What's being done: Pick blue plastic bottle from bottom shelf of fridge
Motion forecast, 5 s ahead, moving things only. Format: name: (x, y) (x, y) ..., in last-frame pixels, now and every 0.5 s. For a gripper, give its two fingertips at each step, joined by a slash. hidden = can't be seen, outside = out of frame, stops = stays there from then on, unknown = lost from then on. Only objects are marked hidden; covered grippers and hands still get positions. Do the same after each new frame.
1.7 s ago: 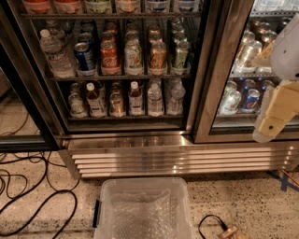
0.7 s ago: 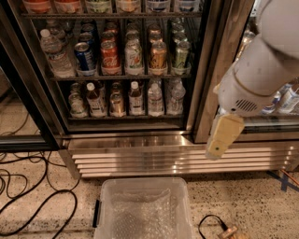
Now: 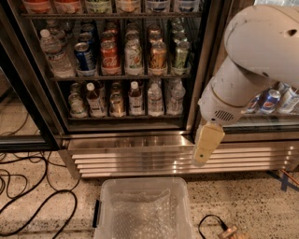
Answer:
robot gripper with yellow fingers: (198, 163)/(200, 103) (177, 172)/(187, 121) (164, 175)/(177, 129) (154, 175)/(170, 133) (143, 175)/(163, 136) (138, 170)/(158, 135) (132, 166)/(153, 133) (128, 160)/(150, 131) (126, 154)/(148, 128) (124, 148)/(146, 124) (124, 136)/(146, 116)

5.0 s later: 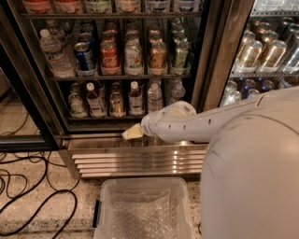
robot gripper with yellow fingers: (124, 136)/(146, 116) (121, 134)/(143, 116) (119, 132)/(142, 115) (117, 128)/(141, 113) (115, 121)/(142, 111) (116, 118)/(143, 109) (118, 114)/(145, 107) (120, 110)/(147, 105) (121, 107)/(148, 103) (121, 104)/(148, 101) (122, 103)/(149, 100)

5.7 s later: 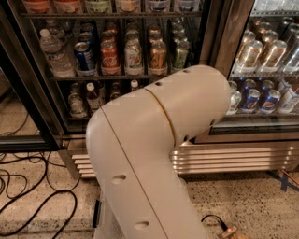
robot gripper with yellow fingers: (122, 101)/(149, 99) (123, 100)/(149, 98) (124, 100)/(149, 98) (126, 99)/(147, 98) (128, 99)/(145, 98) (130, 100)/(144, 98) stops

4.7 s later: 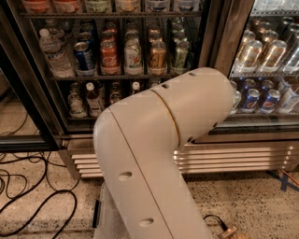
white-capped plastic bottle with blue label: (136, 99) (136, 99) (136, 99) (136, 99) (135, 99) (135, 98) (135, 98) (135, 96) (132, 91) (130, 88) (130, 91)
robot gripper with yellow fingers: (129, 102)/(143, 100) (129, 102)/(143, 100) (129, 102)/(143, 100) (129, 102)/(143, 100) (128, 102)/(143, 100) (128, 101)/(143, 99) (128, 100)/(142, 98) (128, 99)/(142, 97) (125, 94)/(140, 92) (122, 91)/(138, 89) (123, 94)/(139, 92)

